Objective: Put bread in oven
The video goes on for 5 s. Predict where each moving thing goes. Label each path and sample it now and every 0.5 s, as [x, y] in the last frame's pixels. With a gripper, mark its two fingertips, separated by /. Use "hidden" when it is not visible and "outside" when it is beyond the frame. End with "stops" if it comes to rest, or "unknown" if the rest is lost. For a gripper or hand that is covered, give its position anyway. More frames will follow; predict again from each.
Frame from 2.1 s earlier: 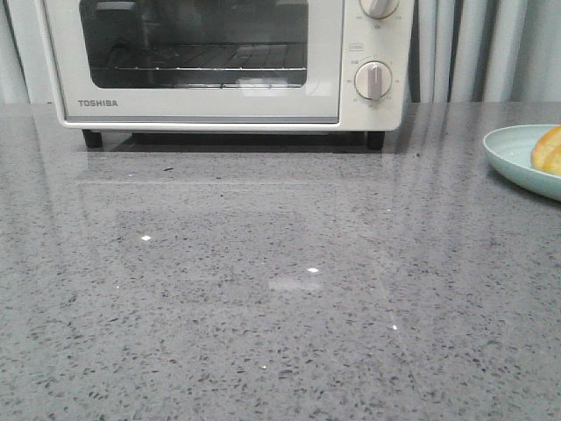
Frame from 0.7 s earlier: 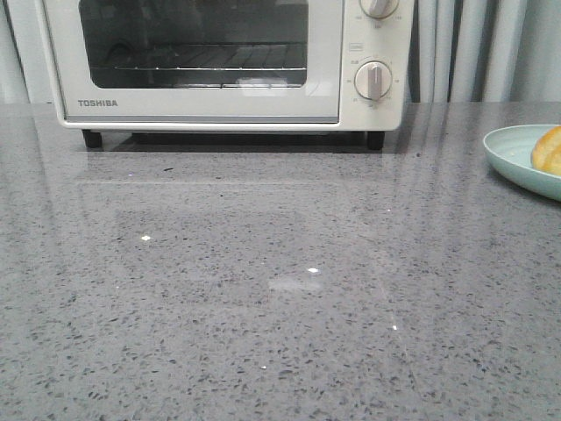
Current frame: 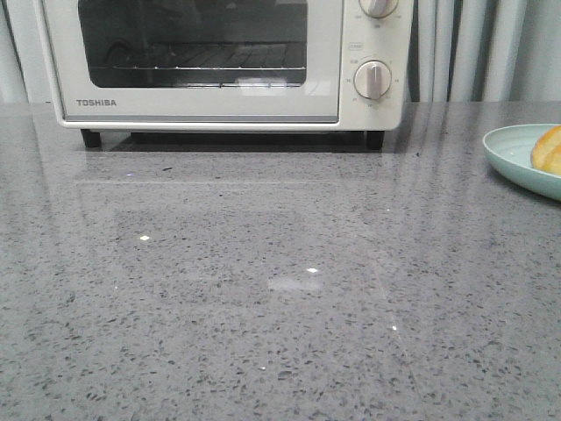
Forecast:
glass oven door: [195, 58] [195, 58] [195, 58] [195, 58] [195, 58] [193, 59] [189, 79] [183, 126] [179, 154] stops

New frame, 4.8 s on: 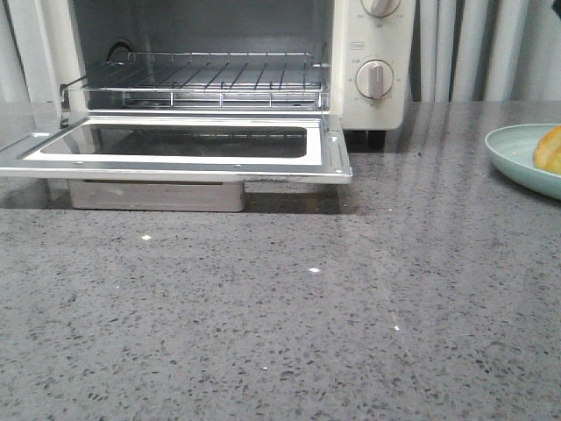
golden croissant bread: [550, 152] [552, 150] [554, 148] [535, 18] hidden [283, 11] [239, 37] [222, 19] [220, 42] [222, 58] [222, 58]
right gripper: outside outside outside outside outside outside [227, 23]/[216, 30] outside [214, 8]/[183, 35] [224, 10]/[174, 52] outside

